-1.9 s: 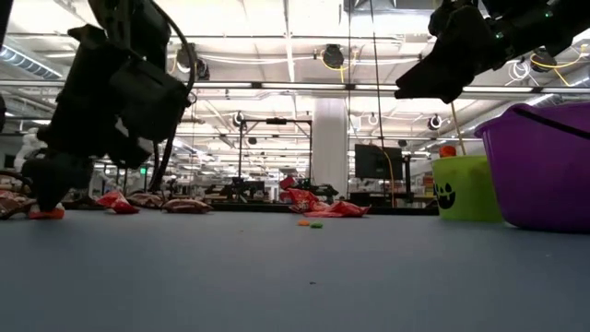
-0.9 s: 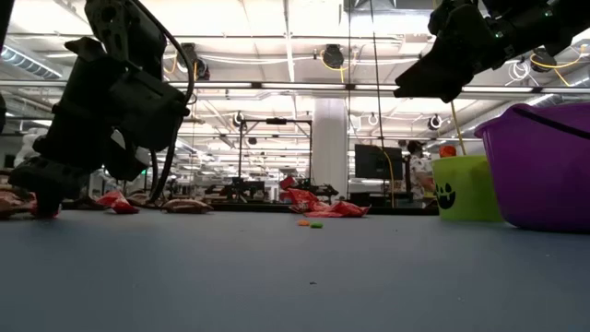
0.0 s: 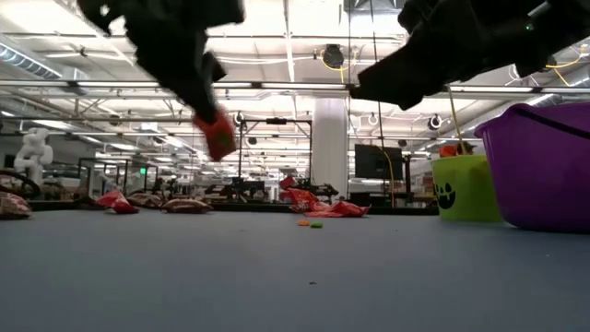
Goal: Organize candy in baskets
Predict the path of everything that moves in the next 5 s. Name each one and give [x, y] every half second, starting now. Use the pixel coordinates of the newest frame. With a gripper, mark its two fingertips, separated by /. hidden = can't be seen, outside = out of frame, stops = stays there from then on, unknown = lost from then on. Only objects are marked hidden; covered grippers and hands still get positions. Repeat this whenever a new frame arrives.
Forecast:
orange candy packet: [216, 134] [282, 76] [276, 76] [279, 70] [284, 66] [302, 69] [328, 76] [355, 83] [432, 118] [448, 148] hidden
robot's left gripper: [218, 123]/[217, 122] [280, 59]/[279, 58] [280, 59]/[278, 58] [290, 56]/[289, 54] [294, 52]/[294, 50] [293, 54]/[287, 48] [237, 66]/[225, 60] [234, 87]/[226, 81] [237, 84]/[231, 78] [236, 91]/[229, 85] [236, 90]/[229, 85]
robot's right gripper: [358, 79]/[351, 93] [314, 75]/[307, 85] [286, 87]/[279, 94] [289, 71]/[278, 87] [281, 66]/[277, 77] [280, 70]/[278, 76] [287, 76]/[284, 81] [354, 93]/[356, 93] [438, 126]/[443, 124] [447, 154]/[454, 152] [459, 166]/[468, 163]

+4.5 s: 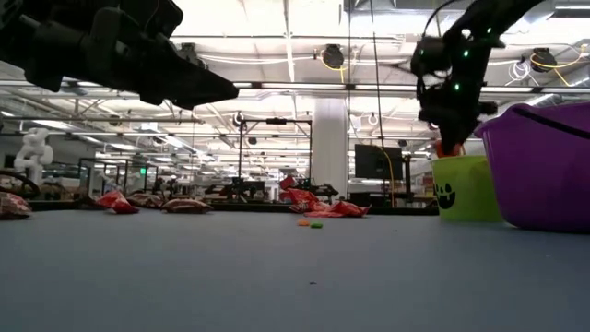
red Skittles packet: [348, 209] [348, 209] [348, 209] [348, 209] [348, 209] [349, 209] [351, 188] [369, 130] [459, 88] [522, 80] [545, 76]
robot's left gripper: [236, 91]/[229, 85] [236, 90]/[229, 85] [236, 90]/[230, 84] [236, 90]/[230, 84] [237, 86]/[231, 81] [236, 90]/[230, 85] [236, 90]/[230, 84] [237, 87]/[231, 82] [237, 86]/[231, 80] [240, 79]/[234, 72] [239, 83]/[233, 77]
robot's right gripper: [447, 154]/[454, 152] [459, 166]/[468, 163] [419, 120]/[432, 125] [374, 111]/[383, 119] [344, 170]/[356, 170] [344, 210]/[356, 206] [350, 208]/[352, 207] [365, 131]/[366, 132] [475, 85]/[475, 87] [546, 80]/[546, 81] [556, 72]/[556, 74]

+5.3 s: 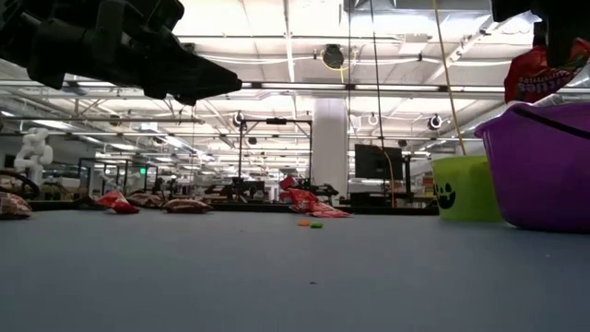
red Skittles packet: [546, 73] [543, 74] [549, 72] [586, 46] hidden hidden hidden hidden hidden hidden hidden
robot's left gripper: [239, 83]/[233, 76] [239, 83]/[233, 77] [239, 83]/[233, 77] [239, 83]/[233, 77] [240, 80]/[233, 76] [245, 64]/[239, 63] [246, 63]/[240, 62] [247, 61]/[241, 60] [247, 61]/[241, 60] [247, 59]/[241, 58] [250, 76]/[245, 73]
robot's right gripper: [557, 68]/[556, 70] [553, 69]/[553, 71] [560, 67]/[560, 69] outside outside outside outside outside outside outside [458, 23]/[466, 38]

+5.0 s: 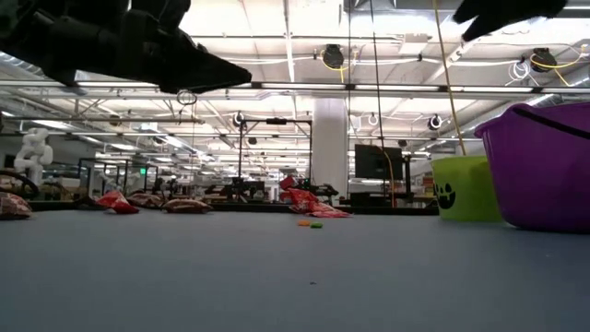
red Skittles packet: [328, 213] [328, 213] [328, 213] [328, 213] [328, 213] [328, 213] [346, 180] [364, 148] [480, 30] hidden hidden
robot's left gripper: [250, 76]/[245, 73] [247, 104]/[242, 99] [251, 113]/[247, 108] [250, 115]/[246, 110] [250, 118]/[246, 113] [250, 118]/[245, 113] [249, 121]/[244, 117] [248, 122]/[244, 118] [249, 121]/[244, 117] [254, 104]/[249, 101] [256, 94]/[252, 92]
robot's right gripper: [458, 23]/[466, 38] [386, 61]/[404, 68] [335, 130]/[353, 132] [328, 195]/[345, 196] [323, 219]/[340, 218] [324, 224]/[333, 225] [327, 217]/[328, 217] [357, 143]/[357, 143] [463, 35]/[463, 37] outside outside

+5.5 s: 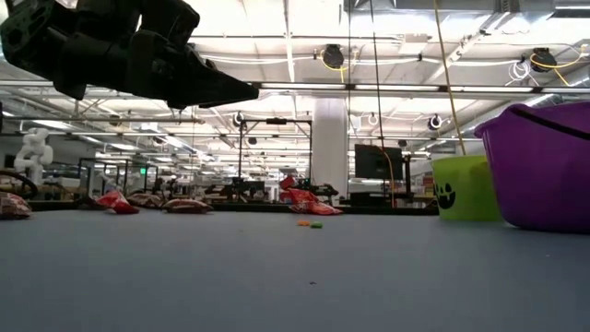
red Skittles packet: [325, 208] [325, 208] [325, 208] [325, 208] [325, 208] [325, 208] [328, 209] [330, 191] [346, 100] [419, 1] hidden
robot's left gripper: [257, 92]/[252, 89] [257, 92]/[252, 90] [257, 92]/[252, 90] [253, 106]/[249, 103] stops
robot's right gripper: outside outside [427, 42]/[438, 54] [347, 113]/[368, 111] [320, 173]/[338, 173] [310, 189]/[326, 193] [318, 211]/[332, 213] [323, 199]/[325, 200] [329, 104]/[331, 107] outside outside

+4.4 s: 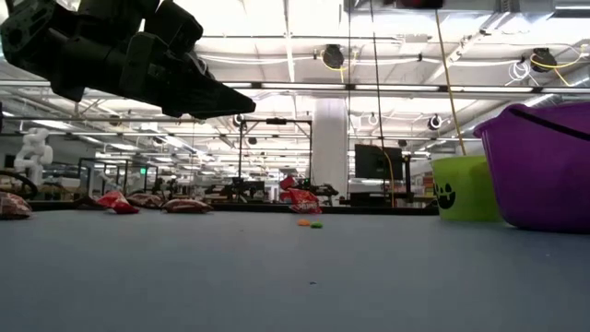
robot's left gripper: [253, 105]/[249, 102] [253, 105]/[249, 102] [254, 104]/[249, 102] [258, 87]/[254, 83] [259, 89]/[256, 86] [259, 100]/[257, 97] stops
robot's right gripper: outside/[390, 0] outside outside outside outside outside/[501, 6] [412, 111]/[417, 103] [329, 158]/[334, 154] [319, 164]/[326, 161] [307, 187]/[314, 184] [300, 198]/[306, 196]

